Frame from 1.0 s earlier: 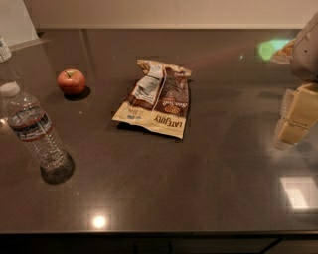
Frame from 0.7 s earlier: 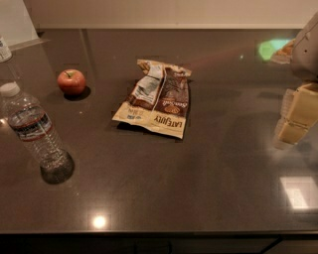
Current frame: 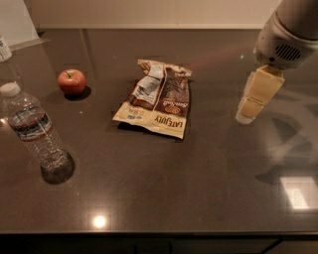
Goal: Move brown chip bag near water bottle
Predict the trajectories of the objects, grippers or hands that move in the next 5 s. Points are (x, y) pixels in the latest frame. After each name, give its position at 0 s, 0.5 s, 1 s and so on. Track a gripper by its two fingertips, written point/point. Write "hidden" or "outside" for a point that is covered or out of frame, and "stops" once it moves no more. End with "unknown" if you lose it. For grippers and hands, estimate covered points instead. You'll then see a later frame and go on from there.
robot gripper: (242, 121)/(256, 52) (214, 100)/(239, 49) (187, 86)/(220, 47) (169, 79)/(211, 52) (157, 77)/(203, 57) (149, 75)/(195, 61) (144, 75)/(186, 65) (143, 75)/(179, 68) (152, 74)/(175, 68) (156, 70)/(169, 67) (152, 68)/(164, 65)

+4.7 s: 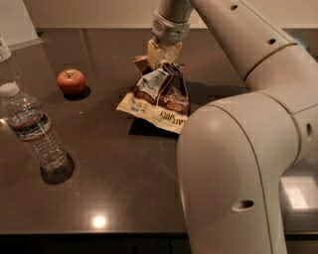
brown chip bag: (157, 95) (154, 96) (152, 98) (148, 104) (140, 115) (140, 117) (140, 117) (131, 128) (122, 140) (112, 147) (107, 149)
robot gripper: (155, 68)/(168, 65) (151, 67)/(163, 64) (148, 69)/(159, 66) (142, 75)/(154, 72) (130, 88)/(142, 85) (125, 92)/(138, 89) (125, 92)/(138, 89) (113, 101)/(126, 97) (101, 110)/(114, 105) (91, 117)/(103, 111) (87, 119)/(99, 113)

